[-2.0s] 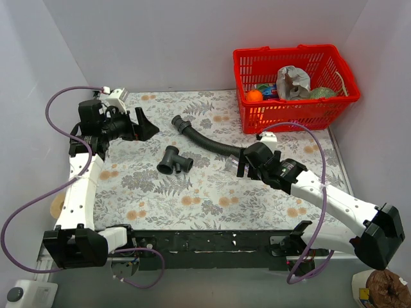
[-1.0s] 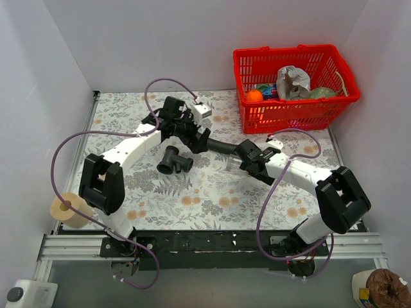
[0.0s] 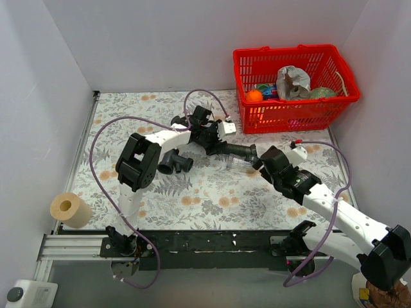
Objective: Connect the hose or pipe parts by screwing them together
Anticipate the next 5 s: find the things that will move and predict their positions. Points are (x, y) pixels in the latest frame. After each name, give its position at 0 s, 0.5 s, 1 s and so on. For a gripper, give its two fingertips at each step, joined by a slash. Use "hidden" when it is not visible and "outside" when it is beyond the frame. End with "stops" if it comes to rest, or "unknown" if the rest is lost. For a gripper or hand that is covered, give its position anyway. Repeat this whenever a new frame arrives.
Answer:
dark corrugated hose: (213, 144) (195, 147) (176, 146) (176, 146) (176, 146) (176, 146) (176, 145) (174, 142) (168, 146) (164, 150) (162, 152)
grey tee pipe fitting: (174, 162) (173, 163) (159, 189) stops
robot's left gripper: (219, 141)/(221, 153) (199, 144)/(201, 151) (196, 136)/(199, 154) (206, 142)/(209, 159) (215, 136)/(219, 153) (215, 140)/(218, 153) (217, 142)/(219, 151) (213, 138)/(216, 149) (204, 136)/(207, 148) (199, 140)/(202, 152) (198, 142)/(201, 155)
robot's right gripper: (257, 161)/(271, 173) (260, 161)/(273, 173) (261, 163)/(274, 175) (261, 163)/(275, 175) (260, 162)/(275, 172) (261, 161)/(275, 172) (259, 163)/(274, 174) (248, 159)/(263, 174) (240, 161)/(251, 177) (240, 156)/(249, 172) (242, 157)/(250, 174)

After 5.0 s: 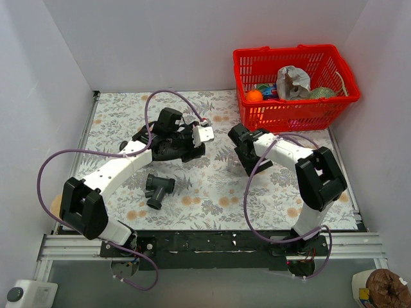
dark corrugated hose: (162, 152) (187, 127) (197, 125) (195, 140) (206, 146) (211, 153) (200, 150) (201, 154) (202, 157) (208, 167) (212, 176)
clear elbow pipe with dark nut: (243, 164) (247, 172) hidden hidden (245, 176) (249, 173) (253, 179) (253, 180) (248, 131) (240, 105) (225, 125)
robot's left gripper: (198, 142)/(201, 155) (207, 100)/(212, 115) (204, 94)/(211, 109) (199, 112)/(206, 127) (205, 113)/(212, 125) (207, 118)/(212, 129) (201, 115)/(205, 123) (200, 120)/(203, 129) (204, 128)/(206, 139) (215, 144)/(215, 159) (221, 160)/(220, 174)
robot's right gripper: (242, 157)/(250, 173) (247, 168)/(258, 182) (254, 176)/(270, 188) (244, 169)/(263, 177) (245, 167)/(266, 170) (244, 169)/(265, 174) (243, 180)/(262, 189) (246, 183)/(258, 188) (240, 144)/(254, 147) (231, 114)/(244, 104) (213, 134)/(223, 116)

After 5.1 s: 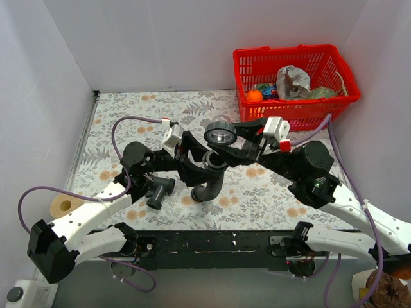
dark corrugated hose: (213, 178) (212, 146) (212, 151) (212, 154) (211, 154) (211, 159) (212, 161) (212, 163) (212, 162) (212, 159) (213, 158)
clear elbow pipe with dark nut: (220, 131) (247, 117) (241, 122) (233, 128) (213, 135) (216, 133) (217, 133) (219, 131) (225, 125) (224, 119) (222, 116)
robot's left gripper: (221, 160)/(220, 174) (214, 121)/(217, 138) (201, 105)/(207, 119) (216, 149)/(217, 164) (217, 147)/(218, 162) (219, 138)/(220, 155) (220, 142)/(220, 159) (220, 141)/(219, 158) (221, 137)/(221, 152) (219, 129)/(222, 143) (219, 129)/(220, 144)
robot's right gripper: (209, 141)/(217, 123) (227, 127)/(239, 110) (240, 127)/(254, 111) (219, 138)/(231, 124) (202, 144)/(211, 128) (201, 142)/(210, 126) (203, 143)/(212, 127) (204, 141)/(213, 124) (208, 132)/(219, 118) (211, 125)/(224, 114) (205, 123)/(217, 110)

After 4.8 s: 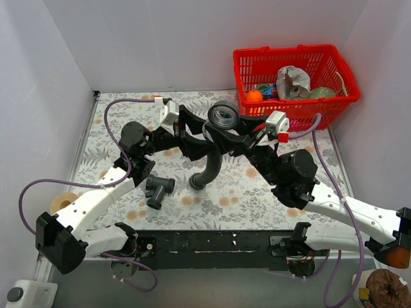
dark corrugated hose: (213, 157) (210, 153) (207, 146) (206, 145) (206, 145) (206, 147) (204, 150) (206, 153) (211, 160) (216, 161) (215, 162)
clear elbow pipe with dark nut: (223, 116) (234, 120) (249, 131) (246, 156) (244, 177) (242, 175) (241, 173) (227, 96) (220, 79) (210, 104) (213, 108)
robot's left gripper: (219, 129)/(221, 143) (215, 127)/(217, 143) (209, 118)/(213, 135) (208, 116)/(212, 133) (208, 116)/(212, 133) (208, 118)/(211, 136) (207, 121)/(210, 139) (209, 125)/(211, 143) (218, 129)/(219, 143) (221, 132)/(219, 147) (220, 134)/(218, 148)
robot's right gripper: (207, 123)/(219, 111) (236, 115)/(249, 107) (240, 159)/(252, 162) (238, 184)/(250, 186) (234, 183)/(252, 184) (232, 181)/(248, 180) (231, 179)/(245, 178) (221, 113)/(234, 110) (215, 92)/(225, 76) (201, 118)/(206, 99) (207, 124)/(209, 104)

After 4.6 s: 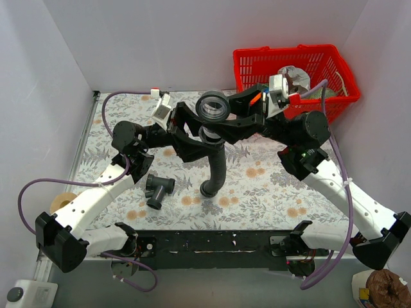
dark corrugated hose: (215, 161) (215, 162) (214, 163) (214, 163) (213, 163) (214, 162) (213, 163) (211, 162) (209, 162) stops
robot's right gripper: (204, 121)/(207, 102) (207, 123)/(210, 104) (204, 124)/(206, 104) (201, 125)/(203, 106) (206, 128)/(208, 109) (202, 131)/(203, 112) (201, 131)/(204, 112) (202, 130)/(207, 111) (207, 126)/(214, 108) (199, 122)/(206, 103) (200, 123)/(207, 104)

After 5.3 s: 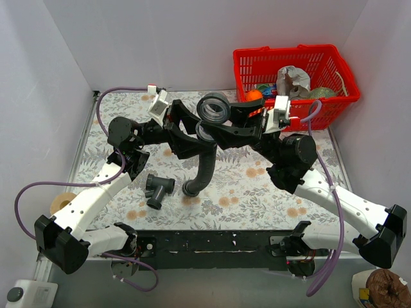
dark corrugated hose: (205, 160) (205, 155) (206, 156) (206, 153) (206, 151) (206, 148) (207, 144) (207, 143) (207, 141) (204, 135) (195, 123)
clear elbow pipe with dark nut: (214, 108) (215, 107) (218, 106) (218, 104) (218, 101) (215, 97) (210, 91) (206, 89) (205, 89) (194, 84) (178, 82)
robot's left gripper: (214, 129)/(213, 143) (214, 127)/(213, 142) (214, 125)/(213, 139) (214, 123)/(214, 137) (214, 120)/(214, 134) (213, 115)/(215, 129) (211, 111)/(215, 124) (208, 107)/(214, 120) (209, 108)/(215, 121) (207, 106)/(213, 119) (189, 82)/(200, 92)
robot's right gripper: (202, 122)/(208, 104) (201, 120)/(208, 103) (202, 118)/(211, 101) (202, 116)/(212, 100) (200, 113)/(212, 100) (197, 108)/(212, 97) (194, 103)/(212, 95) (192, 100)/(212, 95) (192, 103)/(212, 98) (190, 101)/(212, 96) (175, 112)/(207, 101)

